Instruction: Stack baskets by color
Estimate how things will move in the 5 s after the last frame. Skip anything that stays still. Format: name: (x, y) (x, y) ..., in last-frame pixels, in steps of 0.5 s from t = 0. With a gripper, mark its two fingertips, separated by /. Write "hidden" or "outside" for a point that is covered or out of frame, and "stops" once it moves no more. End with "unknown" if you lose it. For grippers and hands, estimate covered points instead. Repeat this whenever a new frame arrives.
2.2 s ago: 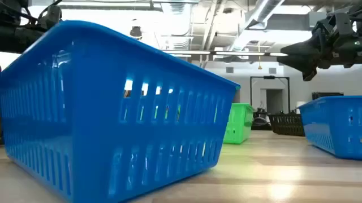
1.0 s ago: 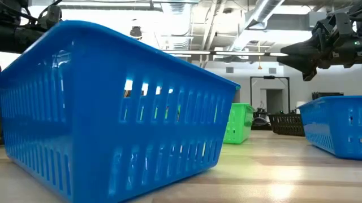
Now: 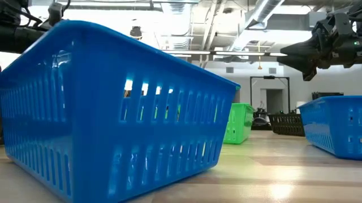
robot's left gripper: (98, 63)/(100, 45) (94, 65)/(98, 48) (97, 33)/(93, 12) (98, 24)/(103, 3) (85, 50)/(98, 37) (56, 81)/(75, 83) (54, 92)/(74, 91) (44, 112)/(68, 111) (57, 117)/(79, 116) (79, 116)/(98, 111) (99, 95)/(116, 92)
robot's right gripper: (279, 53)/(276, 62) (280, 29)/(276, 43) (285, 6)/(280, 21) (265, 40)/(272, 50) (290, 84)/(299, 85) (293, 82)/(302, 83) (294, 77)/(303, 79) (294, 78)/(302, 80) (291, 78)/(298, 80) (291, 78)/(298, 80) (286, 77)/(293, 79)

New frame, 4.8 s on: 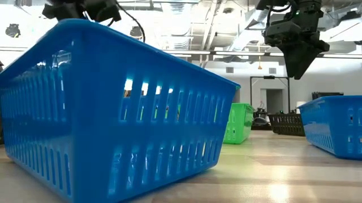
black slotted basket: (291, 124) (291, 124) (291, 124) (291, 124) (291, 124) (291, 122) (282, 100) (235, 59) (169, 36) hidden hidden
robot's left gripper: (105, 93)/(121, 87) (97, 106)/(114, 105) (111, 123)/(127, 119) (120, 103)/(136, 94) (120, 55)/(132, 42) (113, 43)/(125, 29) (107, 22)/(115, 6) (101, 17)/(108, 0) stops
robot's right gripper: (289, 78)/(296, 79) (284, 78)/(291, 79) (282, 79)/(290, 80) (278, 79)/(286, 80) (283, 107)/(290, 105) (288, 128)/(290, 126) (291, 102)/(291, 102) (211, 39)/(211, 39) (153, 46)/(153, 46) (119, 80)/(119, 80) (114, 103)/(114, 103)

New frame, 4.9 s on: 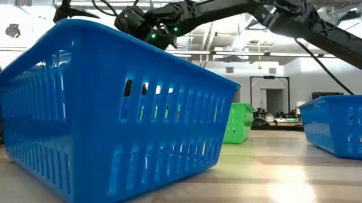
robot's right gripper: (113, 100)/(113, 100) (117, 107)/(117, 107) (123, 111)/(122, 109) (125, 109)/(123, 103) (126, 85)/(123, 82) (133, 99)/(128, 97) (128, 101)/(126, 98) (129, 115)/(127, 112) (133, 117)/(132, 115) (136, 112)/(136, 112) (134, 101)/(138, 100)

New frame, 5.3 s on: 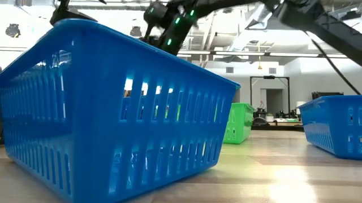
robot's right gripper: (149, 84)/(155, 83) (208, 92)/(216, 90) (234, 108)/(245, 108) (238, 111)/(249, 111) (231, 114)/(243, 114) (237, 124)/(248, 123) (247, 123)/(248, 123) (259, 124)/(262, 123) (253, 112)/(266, 111) (233, 82)/(246, 85) (204, 91)/(219, 97)

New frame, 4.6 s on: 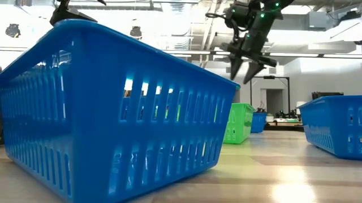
robot's right gripper: (229, 80)/(242, 84) (201, 93)/(215, 98) (191, 105)/(205, 109) (195, 108)/(209, 111) (195, 108)/(209, 111) (188, 109)/(202, 113) (189, 117)/(199, 119) (197, 117)/(199, 118) (193, 113)/(196, 115) (189, 87)/(199, 92) (214, 46)/(221, 53)

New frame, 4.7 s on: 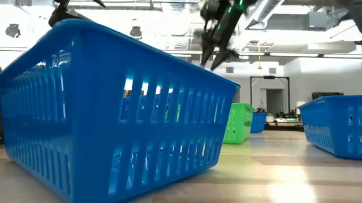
green slotted basket: (233, 123) (233, 123) (233, 123) (227, 115) (203, 83) hidden hidden hidden hidden hidden hidden
robot's right gripper: (200, 65)/(210, 70) (223, 65)/(229, 72) (226, 118)/(230, 118) (230, 119)/(230, 119) (197, 68)/(197, 68) (189, 79)/(189, 79) (187, 86)/(187, 86) (186, 85)/(184, 84) (184, 81)/(182, 79) (209, 37)/(212, 42) (255, 30)/(260, 37)

